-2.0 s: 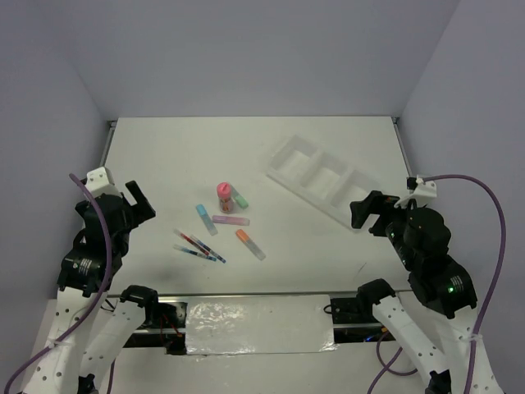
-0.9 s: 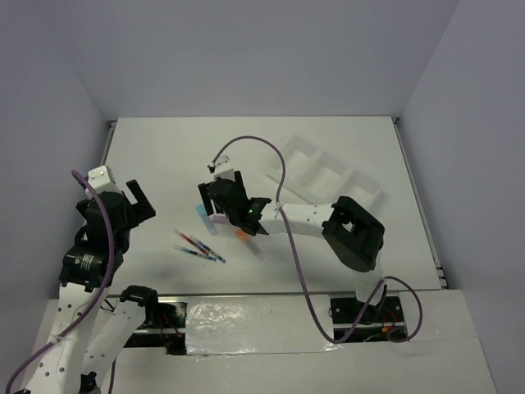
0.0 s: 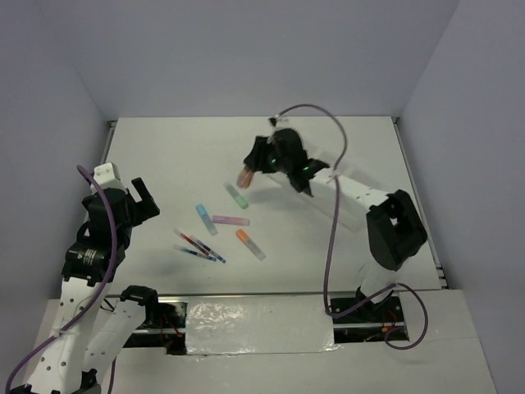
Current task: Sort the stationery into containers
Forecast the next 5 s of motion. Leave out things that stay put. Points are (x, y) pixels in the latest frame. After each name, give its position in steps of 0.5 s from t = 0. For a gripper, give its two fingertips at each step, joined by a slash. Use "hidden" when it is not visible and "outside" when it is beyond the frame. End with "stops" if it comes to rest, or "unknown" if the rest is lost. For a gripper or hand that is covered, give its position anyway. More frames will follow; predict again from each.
pink-capped tube of pencils: (248, 173) (290, 154) (291, 162) stops
green highlighter: (235, 195) (235, 195) (235, 195) (235, 195) (238, 196) (266, 202) (352, 200) hidden (349, 205) stops
robot's left gripper: (120, 208)/(150, 197) (119, 208)/(150, 197) (120, 208)/(151, 197) (119, 208)/(149, 197) (119, 208)/(149, 197) (120, 208)/(151, 197) (123, 207)/(153, 197) (124, 207)/(155, 197) (129, 208)/(159, 199) (158, 207)/(186, 200) (188, 213)/(214, 204)
robot's right gripper: (244, 163)/(255, 162) (289, 138)/(299, 141) (287, 145)/(307, 152) (242, 170)/(259, 165) (231, 200)/(244, 193) (260, 198)/(266, 196) (357, 193)/(363, 196) (310, 196)/(335, 195) (251, 244)/(263, 236) (262, 240)/(265, 238) (356, 193)/(361, 195)

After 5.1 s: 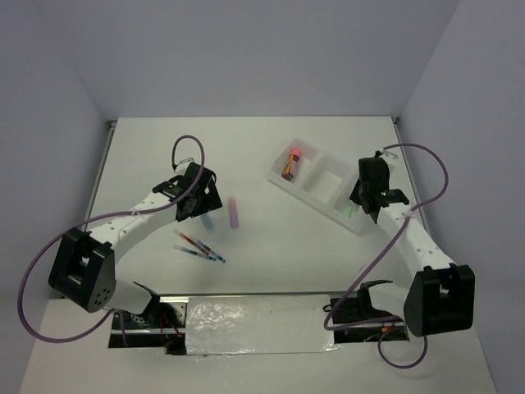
blue highlighter: (207, 219) (207, 219) (214, 215) (237, 204) (257, 201) (340, 189) (360, 208) hidden (360, 206) (360, 206) hidden
pink highlighter: (234, 212) (234, 212) (234, 212) (234, 212) (234, 212) (234, 212) (234, 212) (238, 211) (260, 200) (266, 207) (334, 206)
robot's left gripper: (189, 214)/(215, 205) (192, 220)/(213, 212) (205, 218)/(211, 215) (234, 205)/(241, 203) (233, 206)/(253, 197) (218, 199)/(245, 192) (220, 214)/(243, 211) (232, 213)/(237, 212) (258, 201)/(263, 199) (246, 203)/(270, 196) (189, 208)/(214, 195)
robot's right gripper: (357, 194)/(363, 197) (337, 180)/(363, 187) (302, 188)/(328, 187) (245, 221)/(261, 214) (241, 213)/(243, 212) (335, 195)/(339, 197) (342, 192)/(367, 202) (288, 204)/(311, 203) (252, 219)/(270, 213) (257, 210)/(260, 210) (352, 200)/(356, 202)

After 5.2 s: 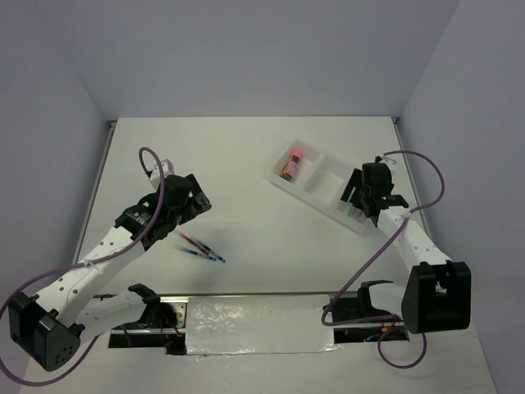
dark blue pen: (207, 248) (207, 248) (207, 248) (207, 247) (225, 233) (280, 196) (324, 176) (328, 185) stops
red pen: (192, 242) (192, 242) (192, 242) (192, 242) (192, 242) (192, 242) (192, 242) (192, 242) (192, 242) (192, 241) (216, 223)
robot's left gripper: (181, 212)/(206, 200) (143, 218)/(170, 204) (114, 218)/(143, 201) (116, 218)/(146, 203) (117, 218)/(147, 202) (140, 218)/(168, 206) (151, 224)/(178, 210) (133, 210)/(163, 199) (103, 216)/(132, 197) (107, 215)/(135, 198) (108, 215)/(137, 198)
robot's right gripper: (348, 195)/(368, 204) (256, 199)/(267, 192) (204, 235)/(212, 226) (203, 245)/(209, 237) (208, 239)/(208, 239) (294, 172)/(294, 172) (330, 165)/(330, 165) (291, 170)/(307, 167) (196, 238)/(203, 230) (187, 239)/(193, 231) (197, 235)/(197, 235)

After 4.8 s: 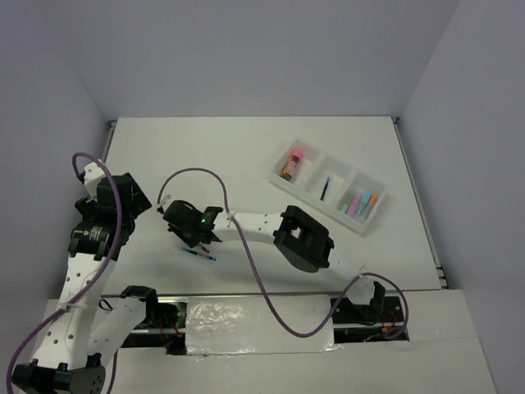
red pen: (193, 240) (268, 186) (326, 176) (326, 187) (323, 186) (322, 186) hidden (322, 186) stops
light blue pen: (195, 253) (195, 253) (195, 253) (195, 253) (195, 253) (209, 246) (299, 176) (333, 182) (325, 187) stops
robot's left gripper: (107, 215)/(136, 198) (112, 213)/(142, 198) (118, 212)/(147, 198) (115, 212)/(144, 198) (99, 217)/(127, 198) (101, 217)/(129, 198) (110, 212)/(139, 197) (115, 211)/(145, 197) (107, 200)/(138, 185) (92, 207)/(126, 194) (89, 216)/(125, 204)
robot's right gripper: (190, 239)/(191, 237) (268, 183)/(268, 183) (329, 170)/(334, 170) (249, 198)/(262, 188) (193, 259)/(197, 248) (204, 255)/(204, 254) (307, 173)/(308, 173) (322, 164)/(341, 165) (385, 176)/(419, 181) (402, 222)/(438, 226) (396, 229)/(432, 232)

